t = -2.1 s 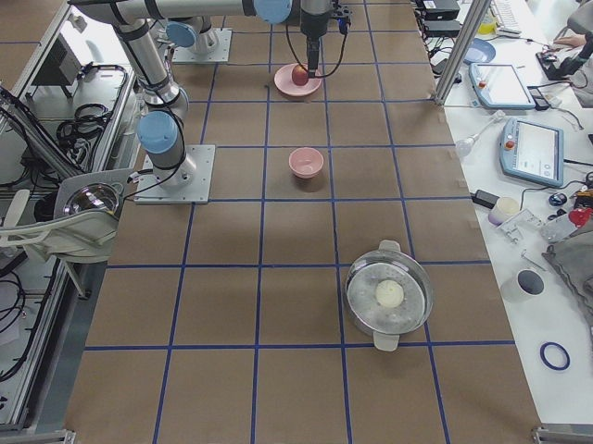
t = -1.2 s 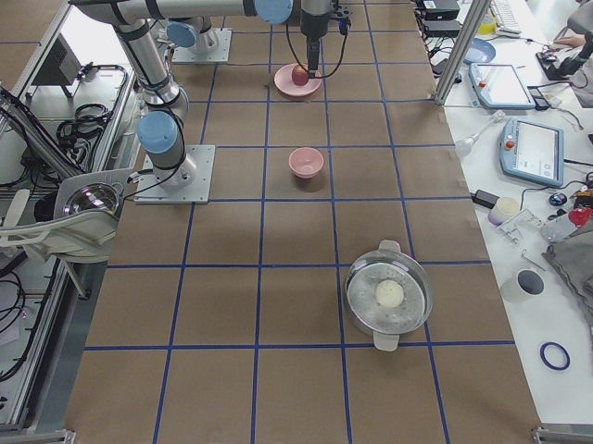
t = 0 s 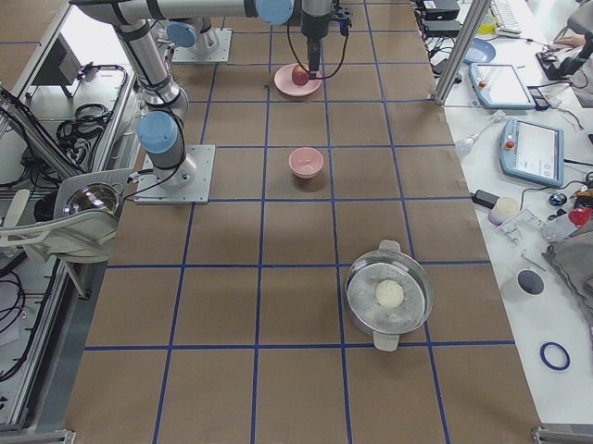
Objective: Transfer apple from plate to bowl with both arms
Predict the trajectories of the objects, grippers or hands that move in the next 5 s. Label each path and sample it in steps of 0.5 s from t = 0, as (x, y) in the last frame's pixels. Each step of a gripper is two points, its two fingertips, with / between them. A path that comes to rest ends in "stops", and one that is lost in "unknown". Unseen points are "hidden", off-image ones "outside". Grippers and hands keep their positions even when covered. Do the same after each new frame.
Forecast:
red apple: (300, 76) (300, 76) (300, 76) (300, 76) (300, 76) (300, 76) (302, 74) (313, 64) (322, 54) (322, 48) (321, 45)
small pink bowl: (306, 163) (306, 163) (306, 163) (306, 163) (306, 163) (306, 163) (306, 163) (306, 163) (306, 163) (306, 147) (308, 127)
robot's left gripper: outside outside (310, 4)/(313, 16) (305, 37)/(310, 49) (299, 62)/(303, 75) (301, 68)/(303, 81) (303, 69)/(304, 82) (313, 63)/(314, 74) (323, 48)/(325, 59) (325, 41)/(327, 51) (323, 39)/(326, 49)
robot's right gripper: (311, 61)/(312, 78) (311, 60)/(312, 78) (312, 60)/(313, 78) (319, 80)/(319, 100) (326, 115)/(326, 136) (321, 135)/(323, 156) (312, 155)/(313, 177) (309, 165)/(310, 187) (307, 175)/(307, 181) (304, 168)/(304, 169) (306, 140)/(306, 141)

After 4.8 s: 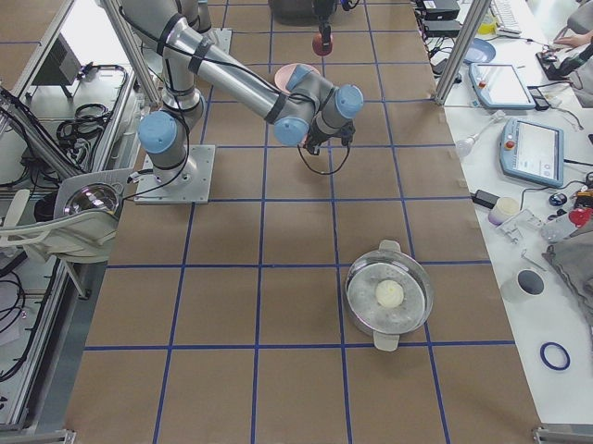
red apple: (322, 44) (321, 46) (320, 47) (319, 49) (319, 50) hidden hidden (309, 108) (309, 111) stops
small pink bowl: (307, 132) (309, 116) (310, 112) (310, 115) stops
robot's left gripper: (323, 39)/(326, 49) (322, 40)/(326, 51) (321, 42)/(325, 53) (320, 43)/(324, 54) (319, 47)/(324, 58) (315, 63)/(323, 72) (311, 92)/(321, 100) (307, 104)/(316, 113) (305, 101)/(316, 113) (310, 72)/(317, 84) (302, 18)/(306, 30)
robot's right gripper: (305, 149)/(305, 150) (309, 127)/(309, 128) (311, 125)/(311, 126) (307, 125)/(307, 125) (313, 118)/(311, 129) (332, 112)/(329, 131) (336, 100)/(332, 120) (335, 96)/(331, 116) (333, 88)/(329, 108) (330, 78)/(328, 97) (326, 68)/(326, 86)

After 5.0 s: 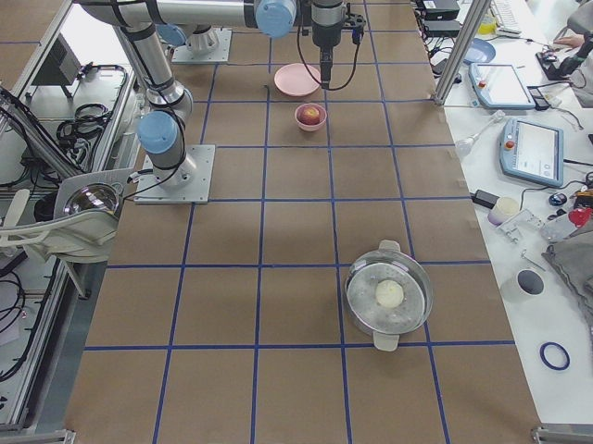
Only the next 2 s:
robot's left gripper: (303, 20)/(306, 33) outside outside stops

